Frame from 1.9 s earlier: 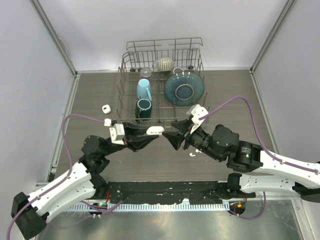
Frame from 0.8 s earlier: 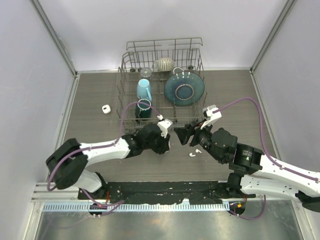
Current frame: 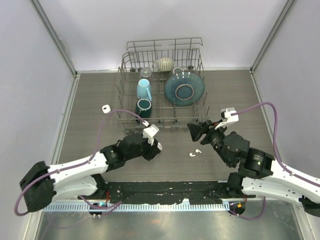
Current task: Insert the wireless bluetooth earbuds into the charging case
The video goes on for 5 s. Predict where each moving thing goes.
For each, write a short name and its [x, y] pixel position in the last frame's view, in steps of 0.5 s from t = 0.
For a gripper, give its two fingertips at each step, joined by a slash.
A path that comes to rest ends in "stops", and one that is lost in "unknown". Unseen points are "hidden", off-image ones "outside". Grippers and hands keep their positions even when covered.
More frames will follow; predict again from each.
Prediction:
white charging case: [158, 146] [158, 135] [159, 136] [161, 137] stops
robot's left gripper: [157, 147]/[160, 150] [159, 135]/[161, 140] [160, 134]/[162, 140] [162, 138]/[164, 143] [161, 138]/[163, 143] [161, 138]/[163, 143] [162, 138]/[164, 143] stops
robot's right gripper: [188, 124]/[198, 123] [163, 139]/[170, 133] [163, 136]/[170, 130] [163, 133]/[169, 127] [169, 122]/[176, 117] [167, 129]/[170, 125] [162, 140]/[164, 136] [162, 142]/[163, 137] [162, 141]/[163, 139] [163, 138]/[163, 138] [161, 140]/[162, 137]

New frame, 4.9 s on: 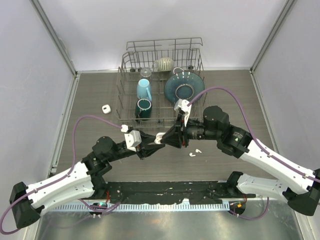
white charging case: [161, 139] [161, 139] [161, 140] [160, 140] [160, 140] [160, 141] [160, 142] [160, 142] [160, 141] [157, 139] [151, 137]
white clip earbud: hidden hidden hidden hidden hidden hidden hidden hidden [165, 139] [170, 138] [175, 144]
robot's left gripper: [164, 140]/[165, 145] [163, 140]/[165, 145] [160, 139]/[162, 144] [161, 139]/[163, 144] [162, 140]/[163, 145] [162, 142]/[164, 147] [161, 143]/[163, 148] [161, 143]/[163, 148] [162, 142]/[163, 147] [161, 139]/[163, 144] [149, 136]/[152, 142]
robot's right gripper: [161, 140]/[162, 137] [160, 139]/[160, 139] [162, 137]/[162, 137] [159, 140]/[161, 137] [158, 143]/[160, 137] [157, 144]/[158, 140] [157, 145]/[158, 142] [158, 144]/[159, 142] [160, 142]/[160, 142] [172, 136]/[172, 136] [177, 138]/[177, 138]

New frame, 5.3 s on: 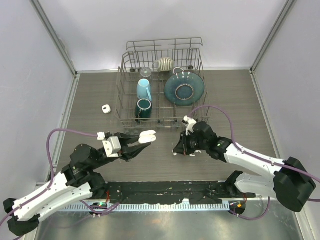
white charging case: [147, 137] [149, 137] [152, 137] [157, 139] [159, 140] [160, 141] [161, 143] [161, 142] [161, 141] stops
white clip earbud: [174, 153] [171, 159] stops
robot's left gripper: [149, 136]/[151, 142] [151, 136]/[153, 142] [153, 137]/[155, 142] [158, 139]/[160, 145] [160, 140]/[162, 146] [161, 141]/[162, 147] [162, 143]/[163, 149] [163, 143]/[164, 149] [163, 142]/[164, 148] stops
robot's right gripper: [175, 151]/[175, 151] [175, 155]/[177, 154] [174, 141]/[176, 140] [171, 139]/[171, 137] [166, 147]/[166, 145] [168, 145]/[169, 142] [168, 146]/[168, 143] [166, 148]/[167, 143] [165, 149]/[166, 141] [164, 145]/[165, 141] [163, 146]/[166, 136]

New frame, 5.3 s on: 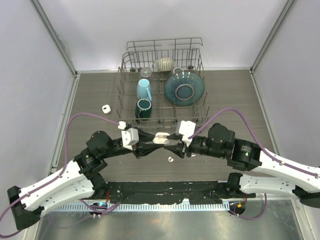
white charging case: [161, 139] [161, 140] [161, 141] [161, 142] [161, 142] [160, 141] [159, 139] [159, 135] [158, 129] [157, 122] [156, 117]
robot's left gripper: [163, 140]/[164, 145] [163, 140]/[164, 146] [162, 142]/[163, 148] [163, 143]/[164, 149] [162, 141]/[163, 147] [161, 139]/[162, 145] [160, 137]/[162, 143] [160, 136]/[162, 142] [158, 124]/[160, 130] [154, 115]/[158, 120] [156, 116]/[159, 121]
robot's right gripper: [164, 145]/[166, 137] [165, 143]/[165, 141] [166, 144]/[167, 142] [168, 141]/[168, 141] [168, 141]/[168, 141] [166, 140]/[166, 140] [166, 138]/[166, 138] [165, 136]/[165, 136] [165, 125]/[165, 125] [163, 124]/[163, 124] [164, 122]/[164, 122]

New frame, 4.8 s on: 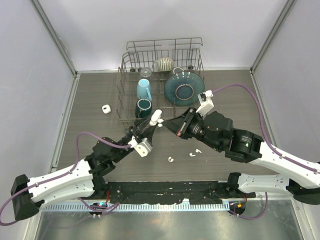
white charging case: [156, 118] [156, 117] [157, 118] [158, 118] [158, 117] [157, 116] [156, 115] [151, 120] [145, 125] [139, 131] [142, 137]
robot's left gripper: [155, 116]/[158, 121] [155, 115]/[159, 120] [156, 117]/[160, 121] [157, 116]/[161, 121] [158, 115]/[161, 119] [157, 114]/[161, 118] [157, 114]/[160, 118] [155, 114]/[159, 118] [142, 115]/[147, 119] [137, 128]/[141, 133] [143, 138]/[146, 143]
robot's right gripper: [164, 123]/[164, 123] [162, 122]/[162, 122] [162, 122]/[162, 122] [160, 121]/[160, 121] [161, 121]/[161, 121] [162, 120]/[162, 120] [158, 120]/[158, 120] [158, 115]/[165, 121] [180, 116]/[187, 116] [173, 146]/[182, 141] [168, 162]/[173, 159]

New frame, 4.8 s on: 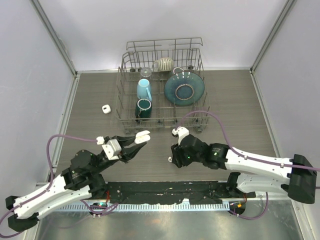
white clip earbud: [171, 160] hidden hidden hidden [178, 155] [178, 155] [178, 155] [178, 155] [177, 156] [176, 157] [174, 157]
robot's right gripper: [173, 161]/[179, 157] [167, 163]/[170, 160] [168, 158]/[172, 156] [179, 156]/[180, 155] [180, 153]/[184, 153] [178, 153]/[181, 153] [176, 154]/[180, 153] [178, 151]/[181, 151] [179, 154]/[182, 154] [177, 156]/[179, 155] [175, 156]/[177, 156]

